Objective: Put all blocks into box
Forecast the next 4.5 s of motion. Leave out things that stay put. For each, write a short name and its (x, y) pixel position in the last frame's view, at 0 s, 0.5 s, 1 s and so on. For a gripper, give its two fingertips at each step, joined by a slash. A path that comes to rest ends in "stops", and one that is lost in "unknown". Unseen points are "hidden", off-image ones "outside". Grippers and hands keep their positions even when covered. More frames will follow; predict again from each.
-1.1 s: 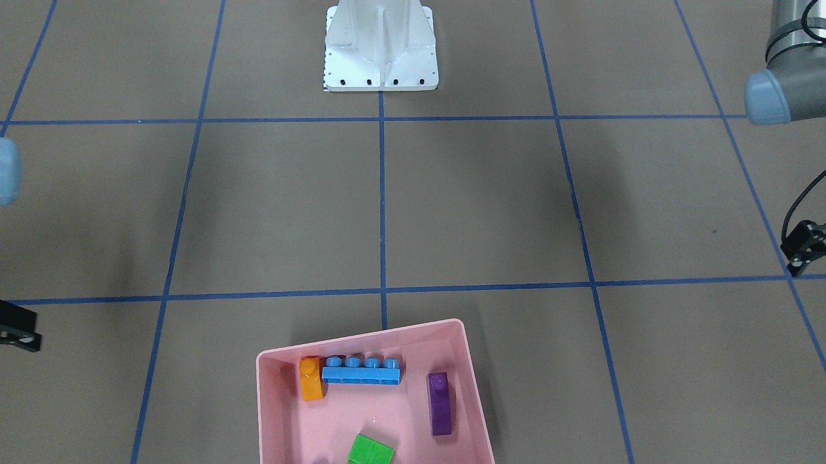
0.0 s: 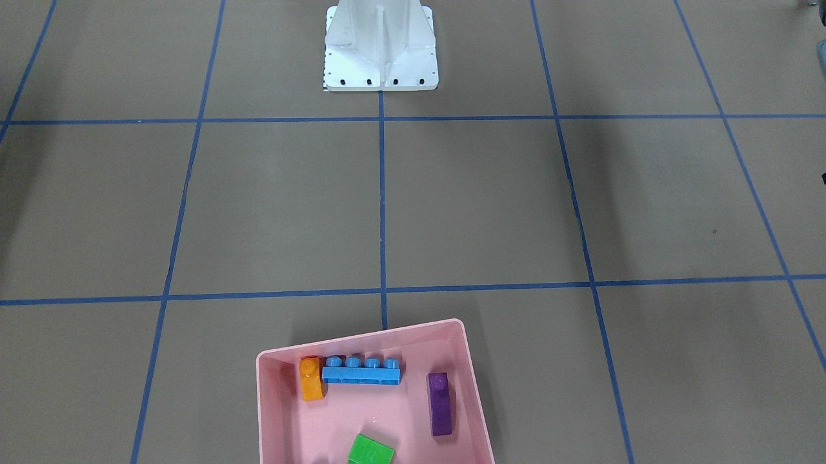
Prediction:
robot's left gripper: outside/(825, 183) outside outside outside outside outside outside outside outside outside

